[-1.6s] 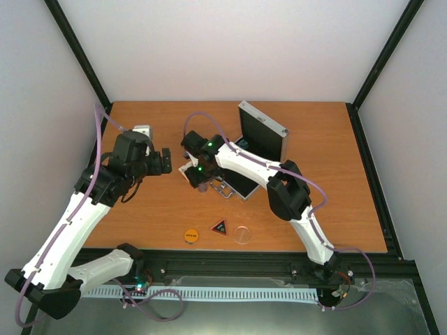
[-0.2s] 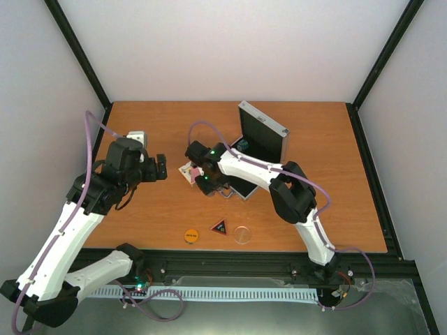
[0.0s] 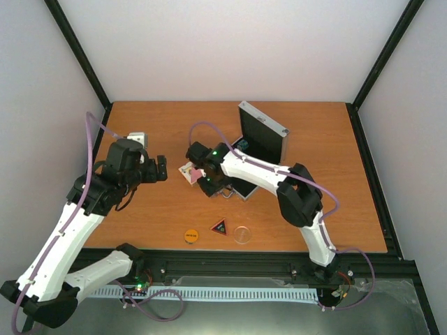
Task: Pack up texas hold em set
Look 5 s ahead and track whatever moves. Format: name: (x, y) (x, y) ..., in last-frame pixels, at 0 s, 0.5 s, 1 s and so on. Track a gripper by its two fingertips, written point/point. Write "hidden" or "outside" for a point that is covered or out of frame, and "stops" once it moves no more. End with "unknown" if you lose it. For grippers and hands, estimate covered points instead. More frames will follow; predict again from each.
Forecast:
purple chip stack: (213, 190) hidden hidden hidden hidden hidden hidden hidden hidden (262, 174) (262, 174)
robot's right gripper: (208, 192)/(217, 186) (225, 182)/(235, 176) (245, 174)/(254, 167) (252, 168)/(261, 162) (257, 167)/(266, 161) (260, 171)/(268, 164) (261, 171)/(269, 165) (260, 178)/(271, 169) (257, 181)/(272, 170) (248, 175)/(263, 165) (242, 181)/(256, 173)

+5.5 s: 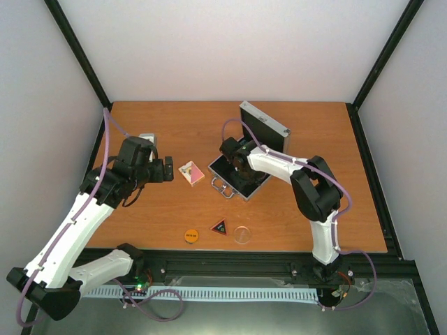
pink card deck: (191, 173) (191, 173) (191, 173) (191, 173) (191, 173) (191, 173) (191, 173) (191, 173) (191, 173) (197, 176) (215, 156)
robot's left gripper: (142, 163)/(172, 163) (143, 163)/(172, 163) (143, 163)/(172, 163) (144, 163)/(173, 163) (138, 151)/(169, 150) (107, 139)/(142, 133) (106, 140)/(141, 133) (107, 142)/(141, 136) (109, 143)/(143, 137) (113, 147)/(147, 142) (117, 149)/(150, 145)
robot's right gripper: (242, 185)/(255, 177) (245, 181)/(259, 172) (247, 181)/(261, 172) (242, 180)/(258, 170) (226, 183)/(248, 168) (192, 175)/(214, 162) (186, 182)/(206, 170) (184, 187)/(204, 174) (185, 184)/(203, 172) (191, 183)/(203, 174) (204, 163)/(217, 153)

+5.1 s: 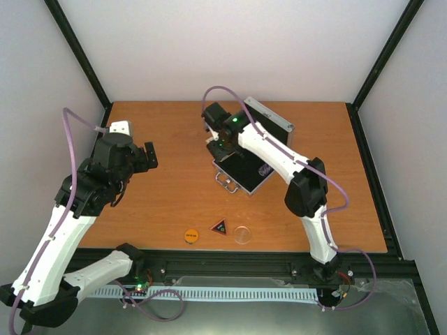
pink card deck: (220, 149) (244, 155) (251, 152) (256, 149) (256, 149) (256, 151) (257, 155) stops
robot's left gripper: (119, 149)/(152, 145) (119, 149)/(152, 144) (121, 150)/(154, 145) (124, 150)/(156, 145) (128, 147)/(160, 143) stops
robot's right gripper: (216, 156)/(230, 147) (240, 161)/(254, 153) (252, 159)/(266, 151) (253, 154)/(267, 146) (253, 156)/(265, 147) (253, 157)/(265, 148) (253, 157)/(269, 145) (251, 156)/(266, 146) (246, 155)/(256, 150) (249, 155)/(254, 152) (252, 160)/(257, 157)

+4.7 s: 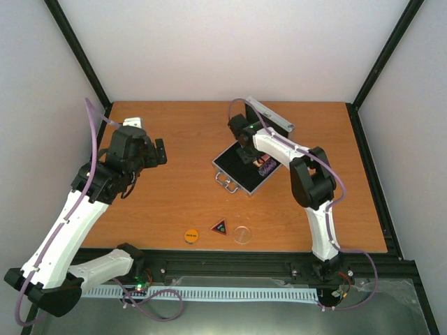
robot's left gripper: (129, 147)/(161, 143) (129, 147)/(161, 143) (125, 150)/(157, 145) (124, 162)/(155, 158) (124, 159)/(155, 154) (127, 158)/(158, 153) (130, 154)/(161, 151) (129, 148)/(160, 143) (128, 152)/(159, 146) stops
robot's right gripper: (252, 158)/(257, 155) (252, 161)/(257, 158) (251, 149)/(256, 146) (247, 148)/(252, 145) (246, 150)/(251, 148) (243, 148)/(257, 141) (240, 147)/(255, 140) (223, 188)/(242, 173) (237, 231)/(258, 215) (232, 244)/(252, 229) (237, 241)/(250, 231)

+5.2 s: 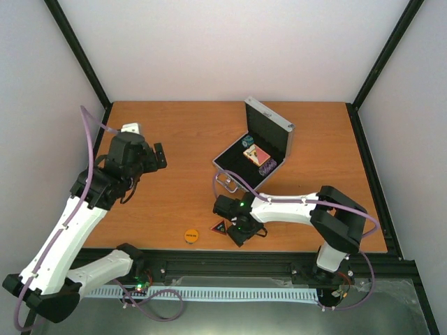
robot's right gripper: (237, 240)/(250, 230) (232, 204)/(247, 195) (230, 169)/(244, 163) (233, 169)/(246, 162) (232, 172)/(244, 165) (228, 172)/(248, 162) (217, 159)/(236, 151) (216, 169)/(234, 161) (218, 173)/(235, 166) (221, 163)/(240, 155) (225, 173)/(243, 164)

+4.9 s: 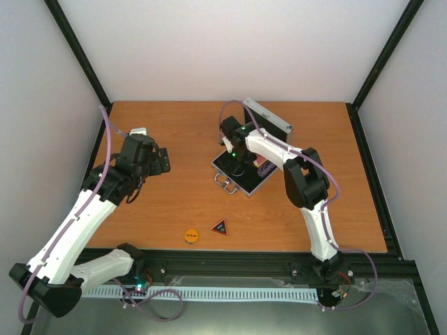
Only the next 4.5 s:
robot's left gripper: (134, 158)/(164, 154) (134, 158)/(164, 154) (134, 157)/(165, 153) (136, 157)/(166, 153) (136, 157)/(167, 153) (136, 155)/(166, 151) (128, 149)/(159, 144) (125, 152)/(157, 147) stops
robot's right gripper: (225, 172)/(243, 163) (219, 176)/(237, 169) (224, 172)/(243, 165) (225, 171)/(243, 164) (222, 173)/(240, 167) (219, 177)/(238, 167) (216, 220)/(235, 207) (210, 234)/(230, 219) (211, 233)/(230, 217) (214, 230)/(227, 219)

